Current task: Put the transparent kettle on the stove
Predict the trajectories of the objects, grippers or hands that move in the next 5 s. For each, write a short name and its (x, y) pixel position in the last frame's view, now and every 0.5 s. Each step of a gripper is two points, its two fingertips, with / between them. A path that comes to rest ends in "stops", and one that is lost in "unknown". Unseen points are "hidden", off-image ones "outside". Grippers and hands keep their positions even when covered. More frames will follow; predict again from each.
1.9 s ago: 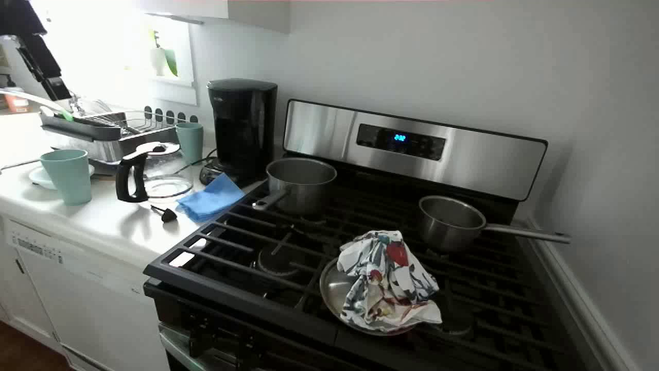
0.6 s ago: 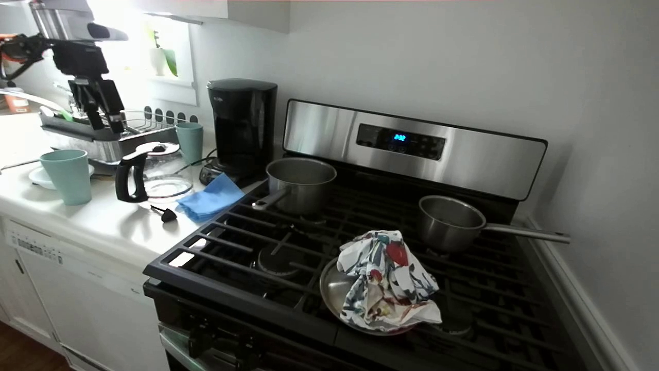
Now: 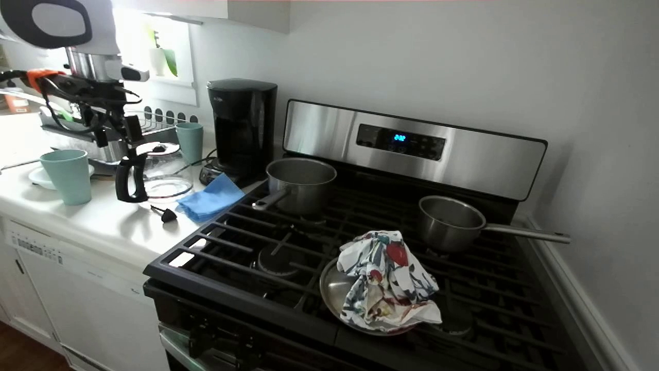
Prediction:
gripper: (132, 158)/(105, 148) (134, 176)/(105, 163) (133, 187)/(110, 173) (137, 190)/(119, 179) (139, 188)/(123, 178) (151, 184)/(126, 169) (147, 183)/(133, 175) (145, 182)/(135, 177) (146, 183)/(134, 175) (143, 188)/(124, 175) (136, 186)/(131, 182)

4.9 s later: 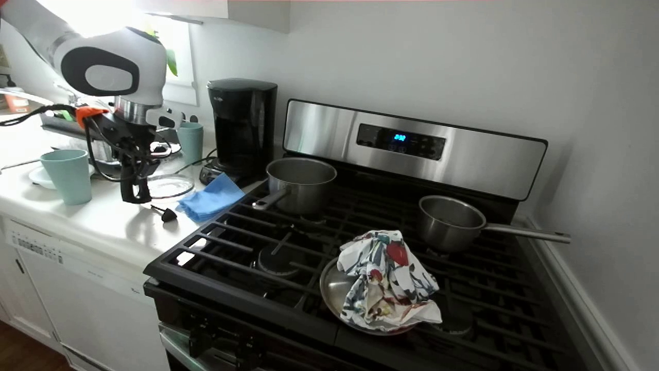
transparent glass kettle: (160, 171) (161, 171) (164, 171) (166, 170) (163, 167) (162, 167) (166, 171) (169, 175) (177, 184) (188, 197) (199, 210)
gripper: (137, 186)/(129, 180) (134, 185)/(134, 185) (138, 185)/(138, 185) (137, 181)/(137, 181) (133, 174)/(133, 174) (127, 174)/(127, 174) (131, 180)/(131, 180) (134, 177)/(134, 177) (141, 182)/(141, 182) (150, 194)/(150, 194) (162, 205)/(162, 205)

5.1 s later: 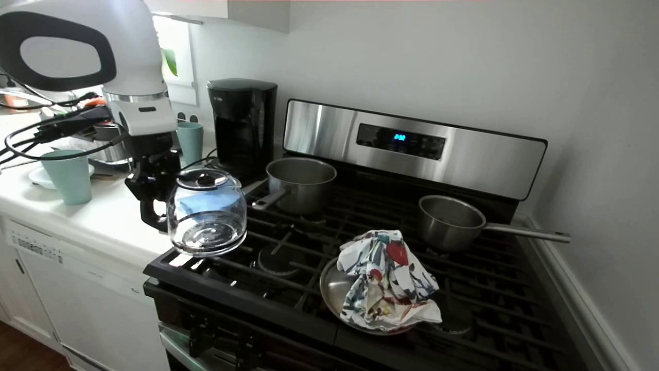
transparent glass kettle: (201, 211) (213, 215) (225, 218) (234, 219) (245, 221) (254, 224) (254, 228) (254, 231) (250, 239) stops
gripper: (163, 206)/(163, 206) (176, 210)/(176, 210) (187, 212)/(187, 212) (195, 212)/(195, 212) (208, 216)/(208, 216) (217, 219)/(217, 219) (217, 221)/(217, 221) (216, 221)/(224, 208) (212, 222)/(229, 195) (208, 224)/(223, 201) (206, 224)/(224, 197)

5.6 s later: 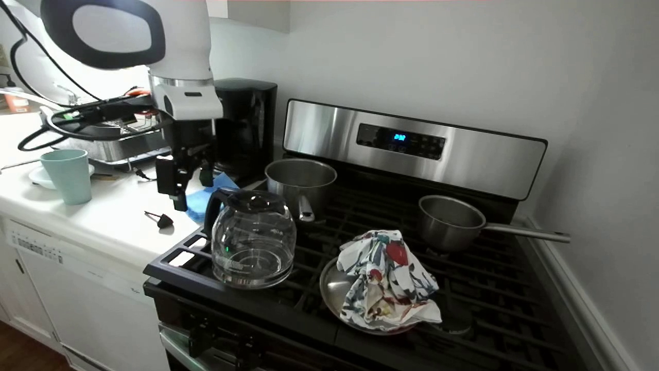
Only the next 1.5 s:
gripper: (183, 213)/(208, 191) (162, 177)/(200, 166) (160, 121)/(200, 123) (152, 78)/(190, 85)

